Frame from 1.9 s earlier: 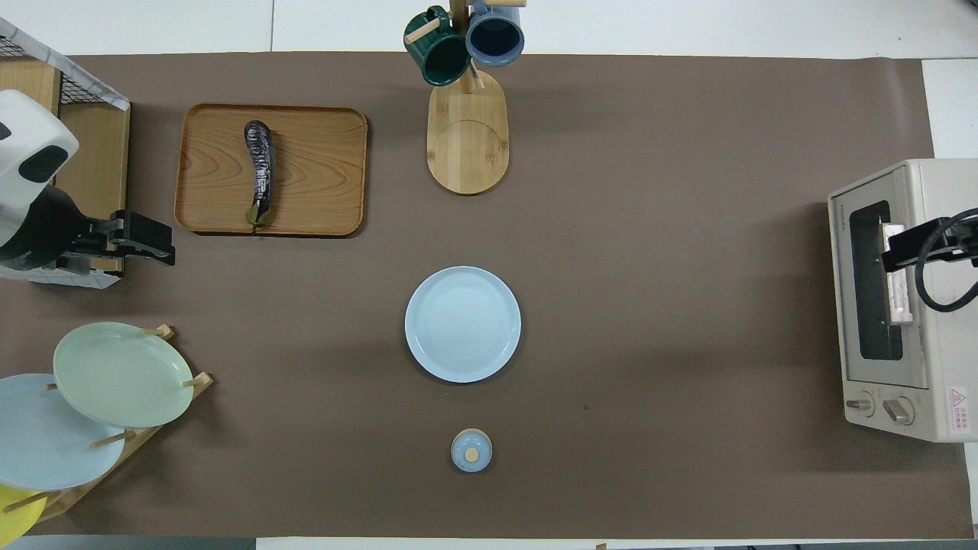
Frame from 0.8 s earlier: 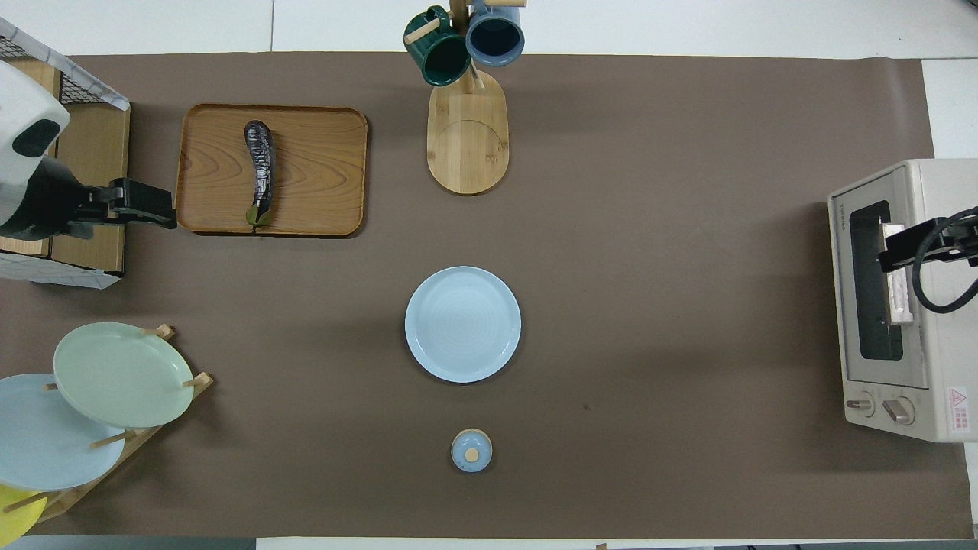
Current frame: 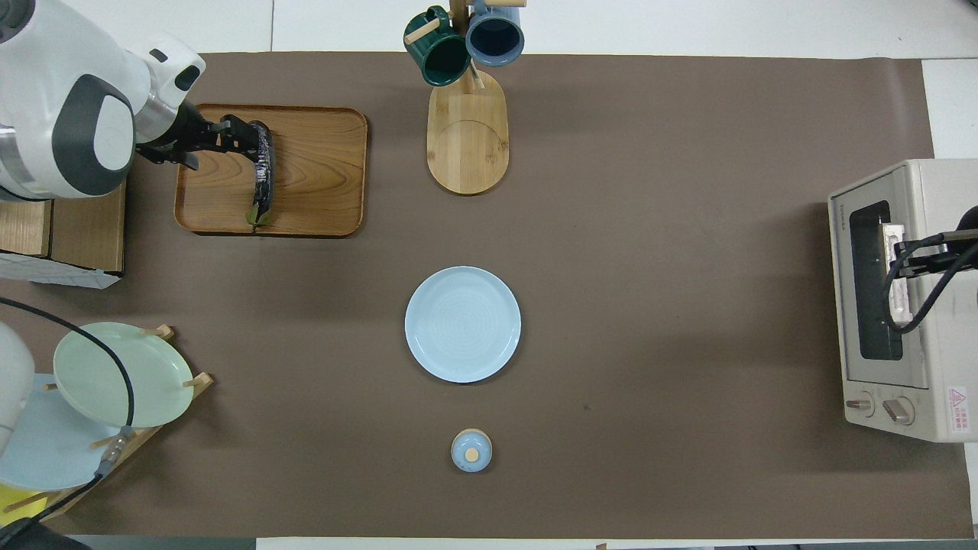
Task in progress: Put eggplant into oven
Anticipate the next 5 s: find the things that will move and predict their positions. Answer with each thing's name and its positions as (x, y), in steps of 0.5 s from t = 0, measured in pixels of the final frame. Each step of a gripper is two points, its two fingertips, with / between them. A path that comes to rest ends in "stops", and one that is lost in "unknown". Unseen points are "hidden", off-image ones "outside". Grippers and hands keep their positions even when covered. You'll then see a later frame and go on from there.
dark purple eggplant: (261, 174) (261, 174) (261, 174) (258, 173) (250, 164) (357, 238) (442, 300) (457, 318) (469, 322) stops
toaster oven door with glass window: (877, 278) (877, 278) (877, 278) (877, 278) (863, 278) (833, 281) (807, 284) (797, 286) stops
robot's left gripper: (249, 153)/(193, 161) (260, 151)/(208, 154) (280, 163)/(231, 165) (269, 170)/(251, 170) (262, 164)/(245, 165) (362, 224)/(342, 228) (458, 284)/(440, 287) (462, 303)/(445, 305) (476, 302)/(433, 307) (375, 242)/(312, 247) (231, 217)/(166, 221)
robot's right gripper: (913, 266)/(896, 267) (898, 277)/(897, 277) (898, 281)/(898, 281) (897, 287)/(897, 287) (869, 288)/(868, 288) (790, 291)/(790, 291) (758, 292)/(757, 292) (741, 294)/(741, 294) (738, 292)/(737, 292) (715, 292)/(714, 292) (636, 275)/(629, 276)

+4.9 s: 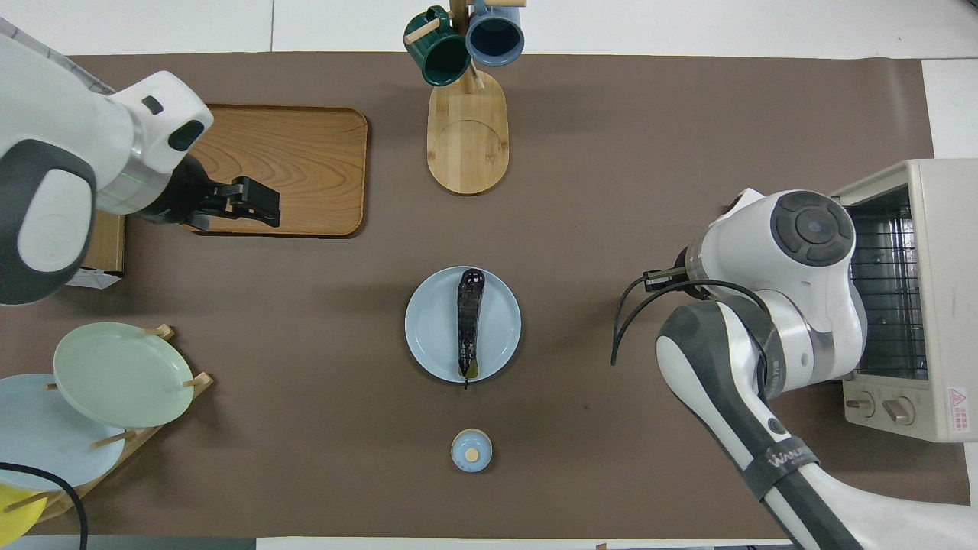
dark purple eggplant: (469, 324) (469, 324) (469, 324) (469, 324) (469, 324) (470, 330) (472, 336) (524, 319) hidden hidden hidden
light blue plate: (463, 324) (463, 324) (463, 324) (463, 324) (463, 324) (464, 329) (467, 334) (513, 320) hidden hidden hidden
robot's left gripper: (248, 215)/(182, 219) (192, 229)/(118, 230) (161, 233)/(78, 233) (167, 241)/(87, 242) (167, 261)/(85, 261) (169, 261)/(88, 264) (150, 255)/(68, 261) (144, 252)/(62, 259) stops
robot's right gripper: (655, 280)/(655, 280) (516, 284)/(502, 285) (415, 304)/(390, 305) (420, 325)/(397, 326) (426, 333)/(406, 335) (421, 337)/(409, 338) (422, 342)/(420, 342) (458, 329)/(456, 329) (619, 271)/(618, 271) (777, 265)/(776, 265) (807, 274)/(805, 274)

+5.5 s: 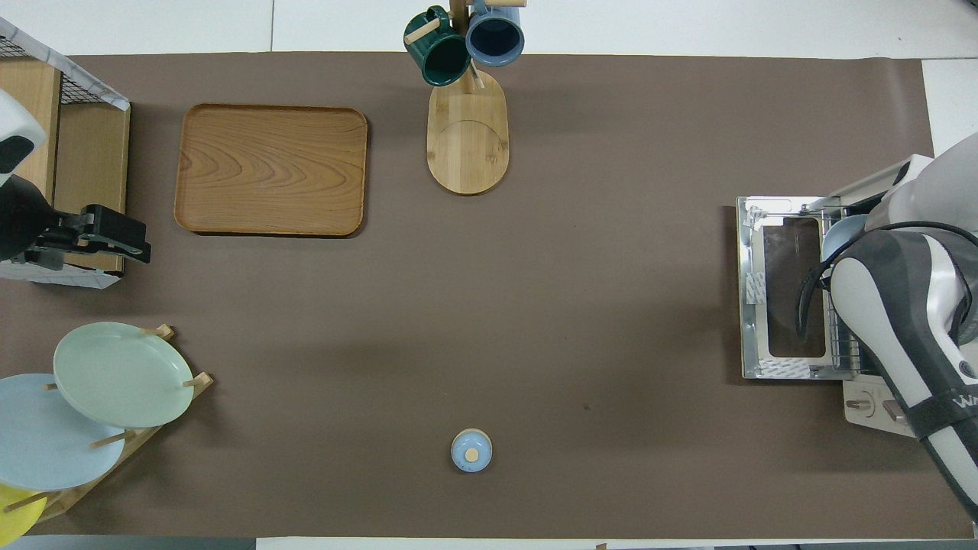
light blue plate: (879, 270) (861, 276) hidden (865, 278) (865, 278) (865, 278) hidden hidden hidden (926, 281) (926, 281)
toaster oven door with glass window: (793, 287) (793, 287) (793, 287) (793, 287) (793, 287) (798, 286) (825, 281) (854, 278) (872, 278) stops
robot's right gripper: (830, 294)/(829, 295) (834, 299)/(812, 306) (777, 286)/(759, 290) (709, 300)/(709, 301) (727, 303)/(727, 304) (738, 298)/(738, 298) (797, 276)/(797, 277) (876, 271)/(873, 272) (894, 272)/(870, 282) (922, 262)/(885, 275) (968, 255)/(892, 278)

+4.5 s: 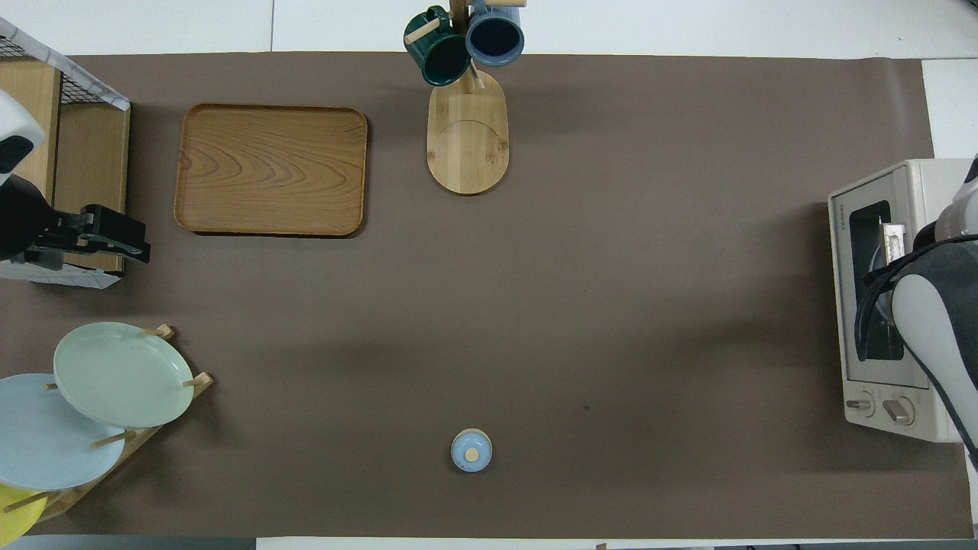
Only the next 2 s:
robot's right gripper: (923, 261)/(885, 275) (968, 256)/(892, 279) (957, 262)/(879, 281) (950, 257)/(870, 274) (962, 245)/(879, 260)

